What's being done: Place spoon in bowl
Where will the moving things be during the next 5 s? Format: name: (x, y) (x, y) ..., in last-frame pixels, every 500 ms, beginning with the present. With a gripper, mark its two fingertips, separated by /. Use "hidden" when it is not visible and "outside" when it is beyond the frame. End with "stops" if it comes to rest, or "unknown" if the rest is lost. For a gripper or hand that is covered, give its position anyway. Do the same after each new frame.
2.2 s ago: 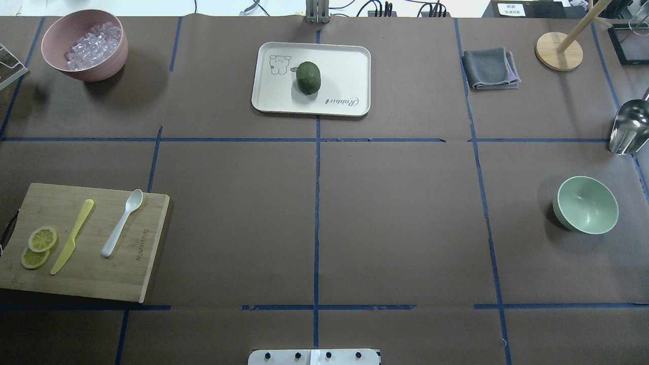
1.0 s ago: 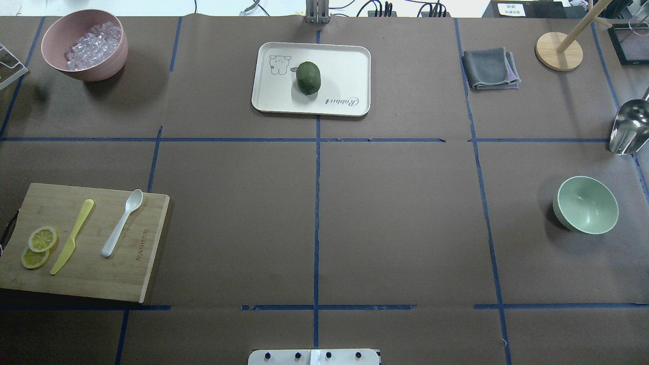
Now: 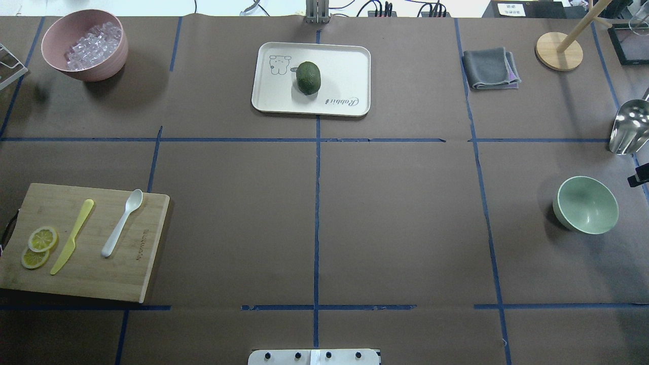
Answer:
light green bowl: (586, 205) (586, 205) (583, 205) (550, 196) (483, 177) (374, 184) (324, 193) (316, 195) stops
robot's left gripper: outside outside outside outside outside outside outside outside outside (35, 163)/(67, 173) (92, 189)/(123, 204)
robot's right gripper: (637, 185)/outside (605, 195)/(640, 195) (596, 204)/(622, 204) (600, 203)/(602, 203) (521, 183)/(522, 183) (399, 196)/(400, 196) (351, 203)/(352, 203) (346, 207)/(347, 207) (337, 201)/(356, 208) (405, 174)/(443, 192) (560, 152)/(600, 167)

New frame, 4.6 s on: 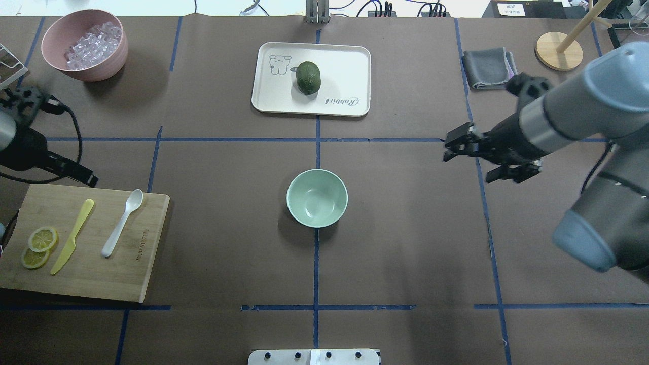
white plastic spoon: (123, 221) (123, 221) (123, 221) (123, 221) (123, 222) (141, 214) (196, 203) (270, 206) (306, 210) stops
robot's left gripper: (61, 171)/(93, 183) (96, 195)/(127, 210) (107, 209)/(134, 224) (113, 214)/(133, 225) (119, 219)/(133, 227) (131, 219)/(136, 222) (195, 201)/(200, 203) (278, 212)/(284, 213) (310, 210)/(316, 211) (312, 204)/(319, 205) (289, 185)/(317, 188)
robot's right gripper: (444, 161)/(483, 180) (592, 159)/(633, 171) (621, 171)/outside stops

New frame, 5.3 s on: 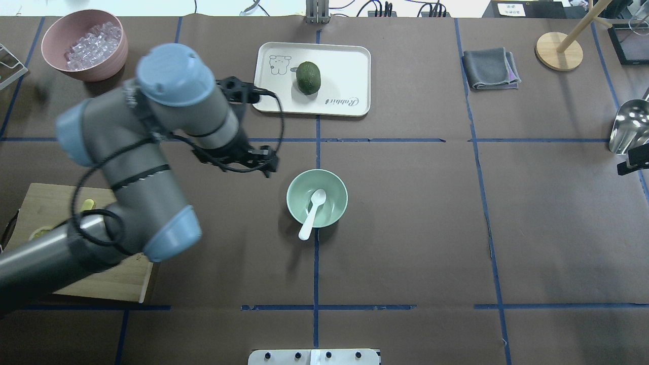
robot's left gripper: (230, 168)/(269, 174) (111, 147)/(150, 161) outside outside outside outside outside outside outside outside outside
robot's right gripper: (624, 172)/outside outside outside outside outside outside outside outside outside outside outside

